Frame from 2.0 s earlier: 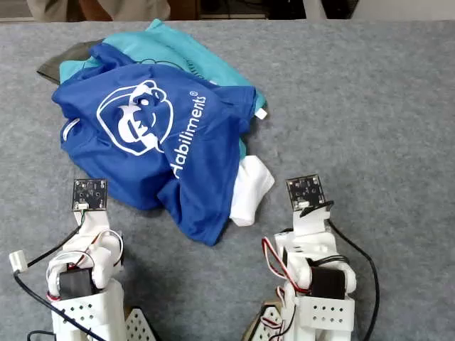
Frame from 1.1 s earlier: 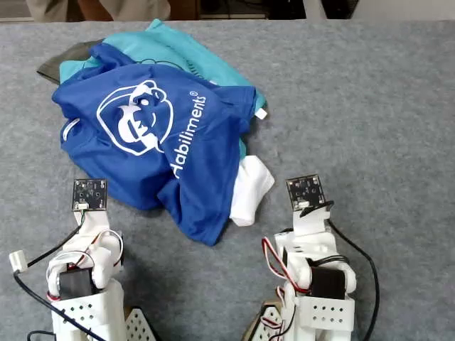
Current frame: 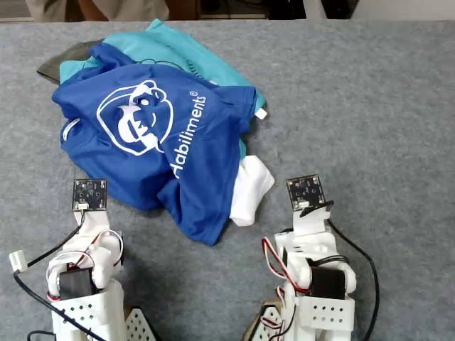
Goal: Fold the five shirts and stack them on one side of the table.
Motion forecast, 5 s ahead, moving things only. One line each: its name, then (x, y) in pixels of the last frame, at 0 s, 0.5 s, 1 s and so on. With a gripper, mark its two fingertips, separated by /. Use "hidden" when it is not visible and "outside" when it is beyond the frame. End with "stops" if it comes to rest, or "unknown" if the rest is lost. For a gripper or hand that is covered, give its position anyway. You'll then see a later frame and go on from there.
blue shirt with white logo: (160, 139) (160, 139) (160, 139) (160, 139) (159, 139) (157, 139) (170, 134) (243, 106) (381, 121) (412, 125) (412, 124)
teal shirt with black print: (165, 96) (165, 96) (165, 96) (165, 96) (165, 96) (165, 96) (165, 96) (165, 96) (165, 96) (165, 94) (148, 88)
white shirt: (183, 175) (183, 175) (183, 175) (183, 175) (183, 175) (183, 175) (183, 175) (183, 175) (183, 175) (185, 173) (156, 173)
dark olive shirt: (96, 87) (96, 87) (96, 87) (96, 87) (96, 87) (96, 87) (96, 87) (96, 87) (96, 87) (96, 87) (85, 82)
left gripper: (100, 231)/(107, 231) (100, 231)/(107, 231) (95, 227)/(102, 227) (30, 186)/(38, 185) outside outside (10, 243)/(50, 256) (5, 230)/(43, 242) (69, 173)/(112, 183) (116, 134)/(159, 136) (107, 107)/(132, 107)
right gripper: (293, 227)/(300, 227) (293, 227)/(300, 227) (289, 223)/(296, 223) (279, 170)/(289, 165) (234, 134)/(247, 114) (196, 131)/(211, 116) (184, 114)/(200, 105) (279, 46)/(291, 41) (409, 75)/(419, 74) (437, 86)/(446, 86) (437, 87)/(446, 87)

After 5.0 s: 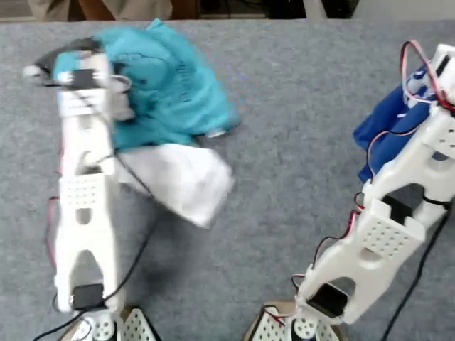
blue shirt with white logo: (412, 124) (405, 122) (352, 114) (300, 126) (248, 138) (196, 151) (231, 165) stops
teal shirt with black print: (148, 88) (11, 124) (18, 91) (30, 94) (42, 97) (54, 99) stops
white shirt: (156, 173) (16, 212) (16, 170) (27, 176) (38, 181) (50, 186) stops
dark olive shirt: (85, 82) (3, 75) hidden hidden hidden (20, 82) stops
left gripper: (107, 107)/(132, 107) outside outside outside outside (36, 128)/(81, 126) (53, 165)/(100, 161) (39, 189)/(84, 183) (33, 207)/(74, 197) (32, 213)/(71, 200) (26, 220)/(64, 207)
right gripper: (437, 87)/(446, 87) (421, 75)/(430, 75) (341, 53)/(351, 51) (307, 59)/(317, 57) (273, 65)/(282, 62) (238, 71)/(247, 67) (300, 107)/(333, 77) (274, 100)/(329, 25) (210, 118)/(247, 38) (172, 140)/(196, 83) (157, 152)/(175, 114)

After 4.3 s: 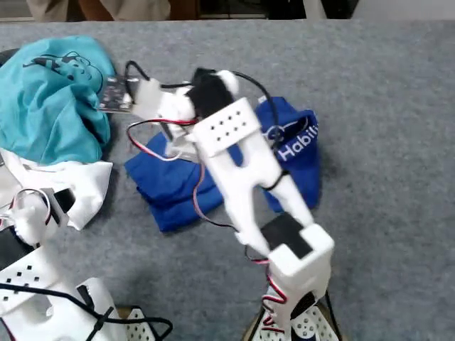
blue shirt with white logo: (231, 165) (231, 165) (231, 165) (231, 164) (231, 162) (235, 150) (257, 134) (291, 131) (291, 126) (255, 106) (230, 122)
left gripper: (34, 210)/(74, 198) (28, 217)/(67, 204) (22, 225)/(60, 211) (18, 231)/(54, 217) (18, 231)/(54, 217) (41, 216)/(83, 207) (113, 194)/(156, 199) (185, 193)/(209, 203) (198, 149)/(208, 155) (129, 60)/(142, 68) (64, 13)/(87, 28)
right gripper: (178, 135)/(205, 71) (163, 147)/(184, 101) (148, 159)/(163, 132) (138, 162)/(147, 150) (147, 127)/(156, 118) (196, 70)/(204, 63) (304, 20)/(314, 16) (382, 40)/(392, 37) (405, 57)/(415, 55) (415, 58)/(424, 55) (425, 58)/(438, 47)

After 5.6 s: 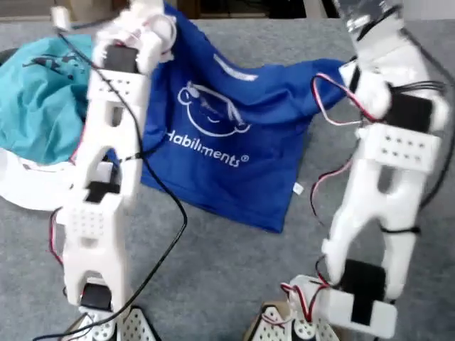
blue shirt with white logo: (227, 135) (230, 143) (230, 145) (228, 138) (224, 140) (222, 151) stops
left gripper: (153, 25)/(164, 28) (183, 49)/(194, 53) (182, 65)/(194, 68) (136, 67)/(148, 68) (92, 69)/(115, 70) (119, 92)/(158, 98) (212, 147)/(248, 161) (255, 205)/(283, 217) (266, 217)/(291, 230) (269, 218)/(291, 232) (272, 219)/(288, 230)
right gripper: (345, 71)/(354, 68) (362, 94)/(371, 91) (370, 108)/(378, 105) (363, 107)/(372, 104) (358, 112)/(366, 108) (355, 120)/(365, 116) (355, 122)/(365, 118) stops

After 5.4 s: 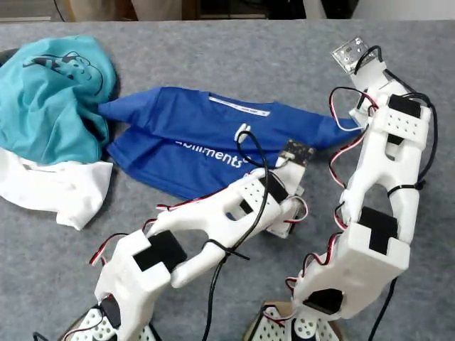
blue shirt with white logo: (222, 151) (221, 149) (221, 147) (206, 156) (181, 173) (178, 175) (177, 175) (178, 164) (179, 153) stops
left gripper: (275, 220)/(282, 226) (246, 185)/(255, 191) (218, 149)/(227, 156) (157, 129)/(168, 136) (93, 138)/(107, 142) (80, 156)/(92, 158) (65, 171)/(75, 172) (65, 180)/(75, 181) (67, 186)/(77, 186) stops
right gripper: (355, 125)/(365, 121) (354, 131)/(377, 119) (353, 137)/(388, 118) (352, 145)/(396, 120) (351, 157)/(395, 129) (312, 172)/(357, 121) (245, 180)/(271, 140) (235, 148)/(260, 116) (251, 109)/(283, 77) (289, 92)/(337, 42) (272, 162)/(315, 100)

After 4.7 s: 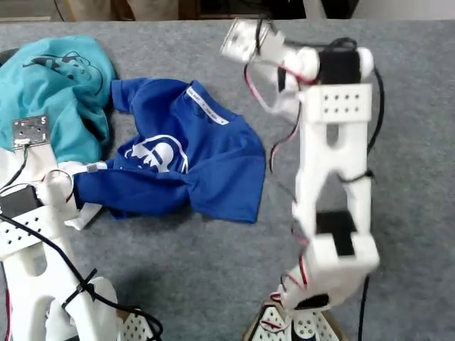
right gripper: (291, 107)/(348, 41) (259, 199)/(293, 139) (252, 220)/(274, 167) (251, 221)/(271, 171) (256, 216)/(277, 168) (257, 215)/(282, 165) (256, 217)/(278, 170) (254, 219)/(276, 175) (253, 220)/(274, 177) (251, 219)/(268, 184) (249, 217)/(262, 192)

